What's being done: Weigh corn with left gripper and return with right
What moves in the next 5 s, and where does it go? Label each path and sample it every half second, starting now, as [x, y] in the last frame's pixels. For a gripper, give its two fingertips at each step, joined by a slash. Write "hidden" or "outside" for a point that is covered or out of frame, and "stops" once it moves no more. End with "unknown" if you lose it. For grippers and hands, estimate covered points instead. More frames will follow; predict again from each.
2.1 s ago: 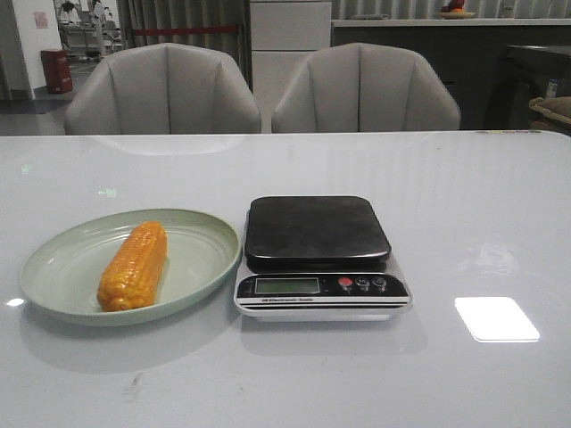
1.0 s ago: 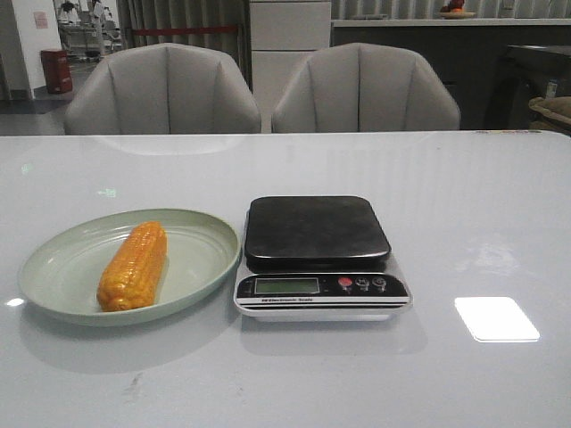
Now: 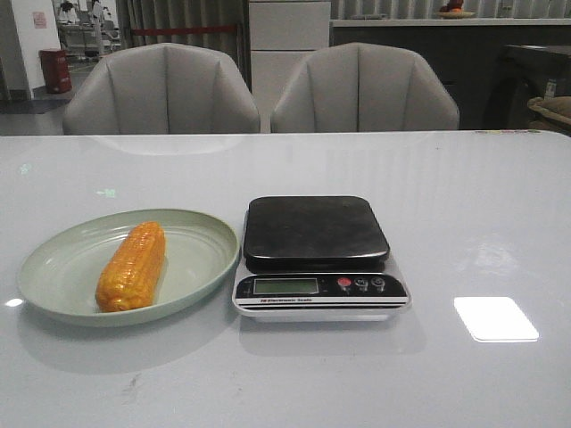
orange corn cob: [134, 267] [134, 267] [134, 267] [134, 267] [157, 239] [195, 195] [288, 184] [302, 212] [303, 217] stops
robot's left gripper: outside outside outside [67, 212]/[132, 219] [120, 287]/[175, 294] [182, 232]/[212, 234] [291, 212]/[322, 211] [299, 237]/[353, 232] [287, 147]/[347, 140] [191, 82]/[257, 70] outside

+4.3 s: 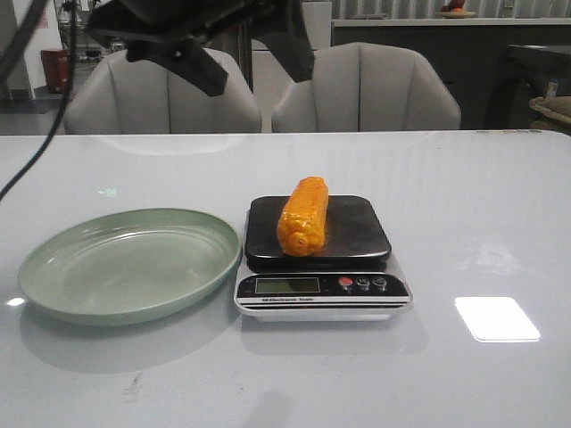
robot's left gripper: [247, 101]/[310, 90] [98, 52]/[163, 37] outside outside stops
robot's right gripper: outside outside outside outside outside outside outside outside [321, 100]/[395, 116] [262, 182]/[331, 189] [267, 245]/[327, 251]

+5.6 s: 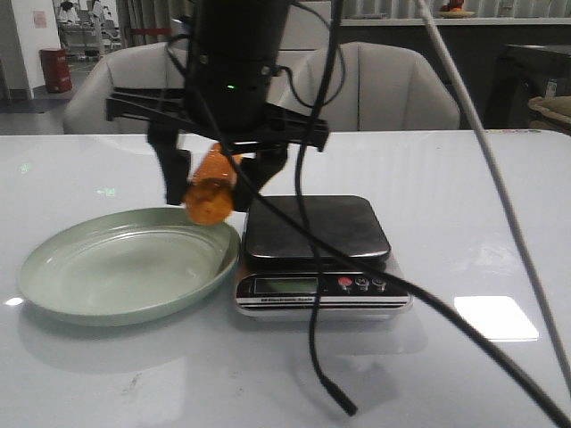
orange corn cob: [215, 182] [137, 255] [137, 267] stops
robot's right gripper: [175, 214]/[229, 221] [97, 287]/[156, 293] [76, 231]/[151, 237] [217, 142]/[285, 139] [458, 121]/[532, 118] outside outside outside stops

